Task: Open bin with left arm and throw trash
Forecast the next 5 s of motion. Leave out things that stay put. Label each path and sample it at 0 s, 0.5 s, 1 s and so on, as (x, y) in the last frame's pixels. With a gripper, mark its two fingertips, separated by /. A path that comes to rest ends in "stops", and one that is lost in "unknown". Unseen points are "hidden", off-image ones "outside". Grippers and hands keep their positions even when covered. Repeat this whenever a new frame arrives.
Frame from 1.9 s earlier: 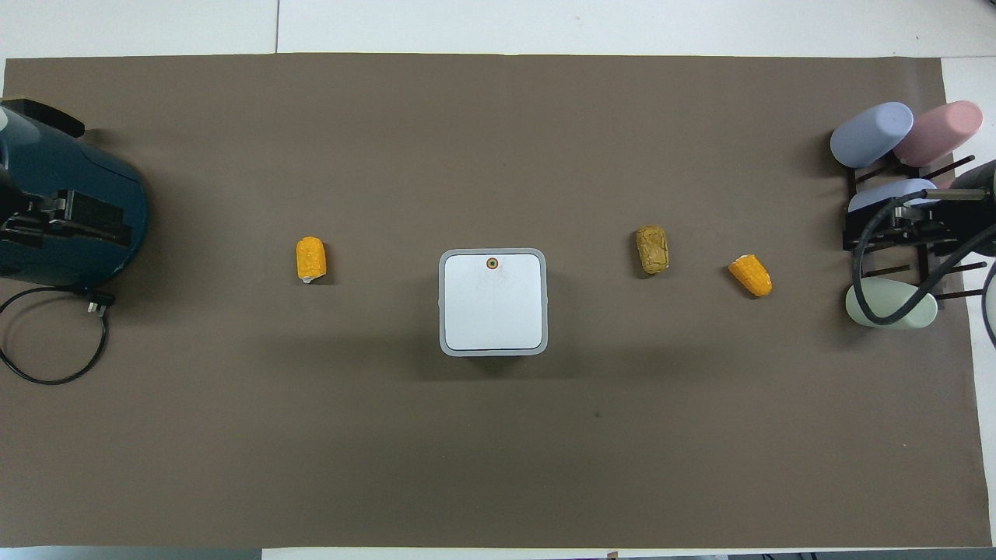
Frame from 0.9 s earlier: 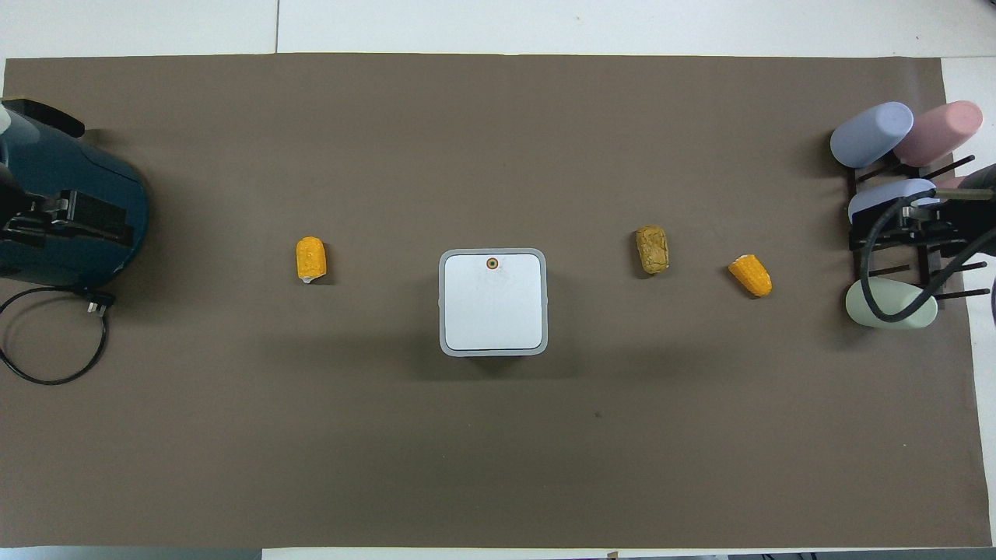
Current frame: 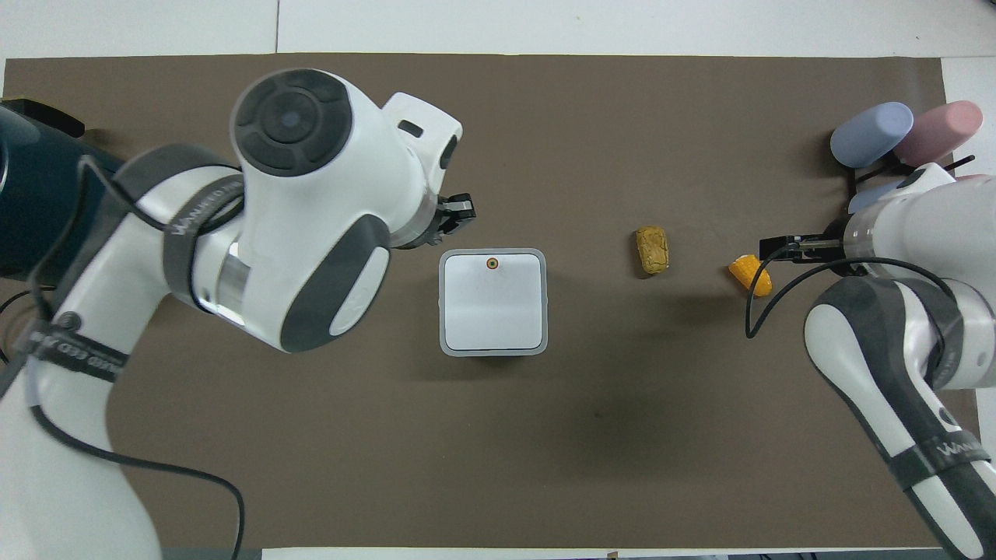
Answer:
white bin lid: (493, 302) (493, 302) (493, 302) (493, 302) (493, 314) (493, 332) (493, 342) stops
orange wrapper with white end: hidden hidden hidden hidden hidden hidden (311, 260) (311, 260) (311, 253) (312, 224) (379, 215)
orange wrapper: (750, 275) (750, 275) (751, 272) (751, 267) (695, 261) (587, 277) (508, 301) (515, 311) stops
robot's left gripper: (433, 230)/(432, 231) (479, 241)/(478, 241) (489, 257)/(488, 257) (489, 258)/(488, 258) (473, 254)/(472, 254) (330, 228)/(329, 228) (285, 232)/(245, 232) (316, 240)/(267, 238) (320, 244)/(280, 242) (309, 230)/(286, 230) (390, 188)/(363, 194)
robot's right gripper: (829, 253)/(766, 252) (790, 267)/(734, 267) (772, 265)/(731, 271) (758, 262)/(738, 267) (718, 251)/(694, 252) (599, 265)/(576, 259) (519, 303)/(497, 295) (543, 306)/(486, 287) (618, 255)/(556, 248) (678, 239)/(622, 241) (669, 244)/(635, 246)

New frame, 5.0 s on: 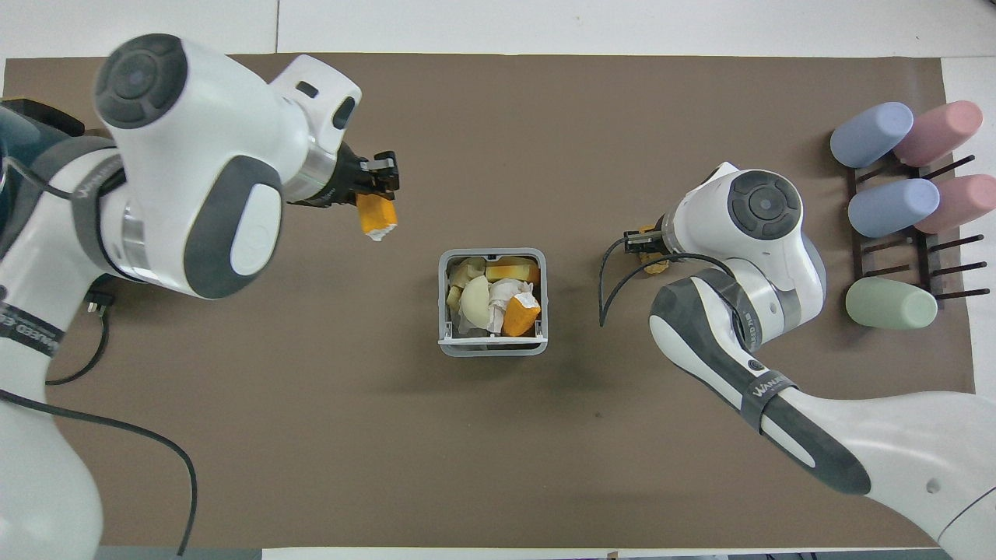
orange wrapper with white end: (377, 213) (468, 277) (488, 307) (479, 296) (476, 288) (476, 288) (468, 295) (468, 304) stops
brownish yellow wrapper: (652, 249) (668, 233) (685, 224) (682, 238) (652, 249) (536, 275) hidden hidden hidden hidden hidden
robot's left gripper: (385, 185)/(358, 192) (483, 245)/(456, 248) (503, 282)/(477, 282) (504, 275)/(455, 275) (451, 231)/(382, 239) (211, 202)/(137, 212) (148, 248)/(68, 249) (131, 264)/(45, 265) (124, 255)/(37, 256) stops
robot's right gripper: (670, 244)/(634, 246) (678, 231)/(653, 233) (698, 211)/(669, 212) (694, 233)/(662, 233) (674, 239)/(642, 238) (551, 258)/(523, 250) (488, 280)/(462, 272) (496, 295)/(471, 288) (504, 306)/(478, 299) (503, 304)/(478, 298) (521, 307)/(469, 293)

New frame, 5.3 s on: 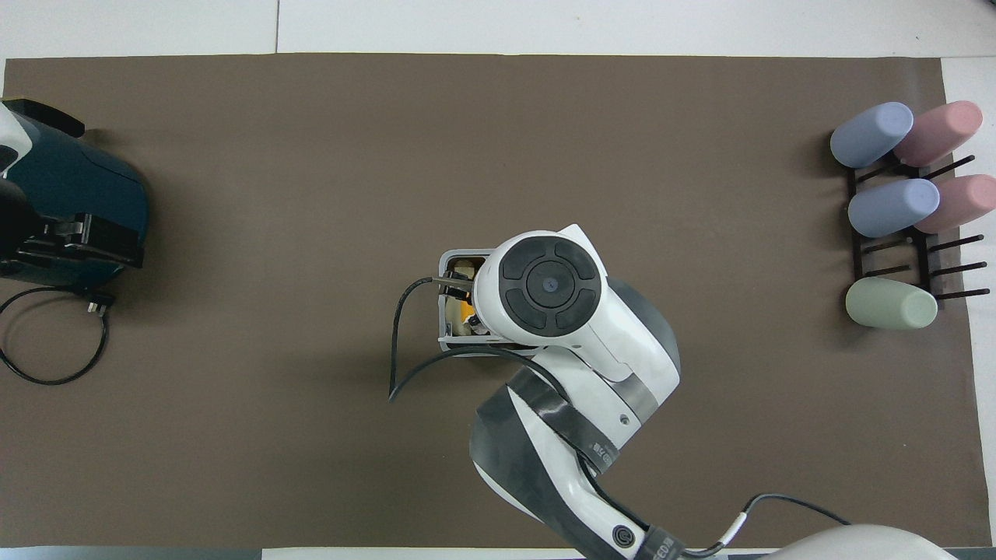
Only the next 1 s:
robot's right gripper: (530, 309)/(467, 293) (629, 245)/(560, 238) (792, 202)/(720, 203)

